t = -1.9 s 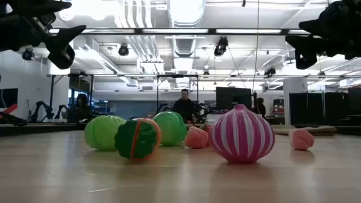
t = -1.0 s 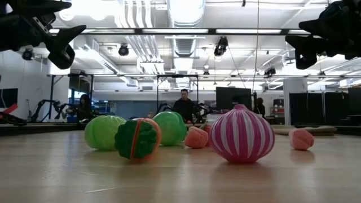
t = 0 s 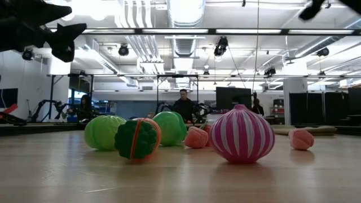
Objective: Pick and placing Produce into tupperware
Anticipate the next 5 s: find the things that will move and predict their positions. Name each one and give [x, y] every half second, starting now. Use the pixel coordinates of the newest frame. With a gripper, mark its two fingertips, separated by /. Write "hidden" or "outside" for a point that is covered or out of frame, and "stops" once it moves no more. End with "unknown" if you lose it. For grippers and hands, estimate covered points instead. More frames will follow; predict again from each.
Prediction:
clear plastic container: [232, 121] [232, 121] [232, 121] [232, 121] [232, 121] [225, 120] [217, 118] [209, 117] [188, 121] stops
robot's left gripper: [86, 32]/[73, 19] outside outside [86, 14]/outside [102, 44]/[102, 28] [109, 40]/[110, 26] [112, 46]/[114, 32] [98, 48]/[99, 36] [90, 46]/[91, 35] [91, 49]/[92, 38] [92, 48]/[92, 38]
robot's right gripper: outside outside [251, 37]/[260, 40] [237, 79]/[246, 78] [220, 105]/[231, 104] [217, 123]/[226, 122] [219, 125]/[223, 124] [197, 120]/[200, 121] [191, 123]/[192, 124] [186, 96]/[187, 97] [235, 65]/[239, 70]

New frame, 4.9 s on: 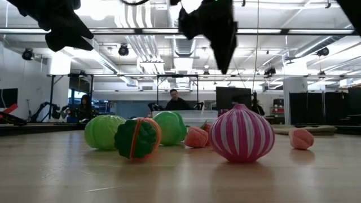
small pink toy produce: [301, 139] [301, 139] [301, 139] [301, 139] [301, 139] [300, 135] [234, 74] [208, 100] [199, 116] [195, 126] [195, 126]
robot's left gripper: [92, 48]/[92, 38] [92, 50]/[91, 40] [93, 57]/[92, 48] [94, 65]/[94, 58] [93, 69]/[93, 63] [93, 70]/[93, 64] [93, 70]/[93, 64] [94, 70]/[93, 63] [94, 70]/[93, 64] stops
robot's right gripper: [224, 68]/[227, 72] [273, 72]/[278, 82] [303, 114]/[299, 111] [310, 135]/[300, 129] [301, 146]/[294, 139] [295, 141]/[292, 138] [227, 78]/[231, 80] [199, 99]/[203, 101] [201, 107]/[205, 108] [206, 90]/[212, 91] [235, 95]/[239, 97]

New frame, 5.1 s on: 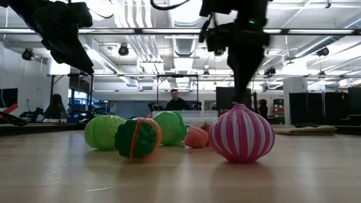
red toy produce: hidden hidden hidden hidden hidden hidden [241, 101] [224, 104] [202, 107] [205, 119] [207, 125]
robot's right gripper: [241, 96]/[238, 96] [248, 119]/[236, 115] [242, 127]/[229, 121] [240, 132]/[227, 126] [246, 138]/[233, 131] [241, 136]/[233, 131] [241, 112]/[234, 110] [234, 62]/[231, 65] [199, 102]/[197, 102] [205, 115]/[203, 112] [201, 79]/[201, 81]

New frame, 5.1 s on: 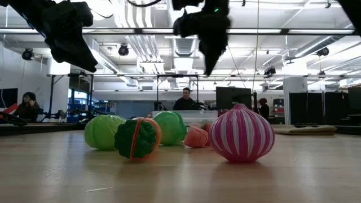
small pink toy produce: hidden hidden hidden hidden hidden hidden hidden [219, 109] [196, 65] [192, 107] hidden
robot's right gripper: [211, 72]/[209, 75] [226, 91]/[222, 95] [232, 118]/[229, 116] [235, 131]/[231, 128] [230, 135]/[228, 132] [227, 138]/[226, 135] [225, 141]/[224, 138] [213, 112]/[213, 113] [194, 71]/[196, 73] [190, 111]/[193, 111] [187, 112]/[192, 112]

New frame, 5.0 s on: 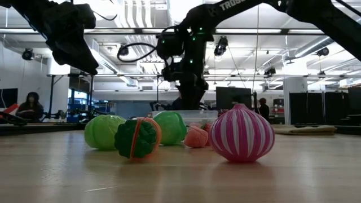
robot's left gripper: [97, 73]/[98, 67] [97, 72]/[98, 66] [110, 70]/[110, 64] [120, 69]/[121, 62] [124, 66]/[114, 58] [108, 73]/[104, 60] [99, 91]/[111, 73] [105, 120]/[124, 108] [125, 98]/[142, 75] [101, 112]/[124, 88] [98, 121]/[123, 101]
robot's right gripper: [187, 112]/[192, 112] [195, 68]/[200, 72] [230, 67]/[237, 74] [254, 65]/[261, 72] [260, 62]/[267, 71] [261, 62]/[267, 71] [269, 63]/[272, 72] [272, 55]/[274, 64] stops

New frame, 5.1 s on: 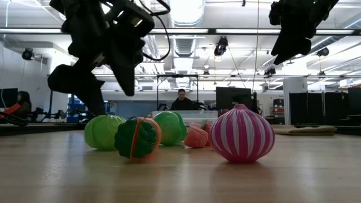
light green toy cabbage: [107, 133] [107, 133] [107, 133] [107, 133] [107, 133] [107, 133] [105, 133] [114, 112] [138, 84] [163, 67] [167, 76]
robot's left gripper: [105, 117]/[130, 96] [104, 89]/[129, 74] [102, 117]/[130, 108] [101, 122]/[128, 114] [99, 132]/[126, 125] [98, 139]/[125, 132] [96, 141]/[119, 135] [107, 124]/[129, 115] [134, 82]/[153, 71] [159, 74]/[175, 65] [166, 81]/[178, 75]

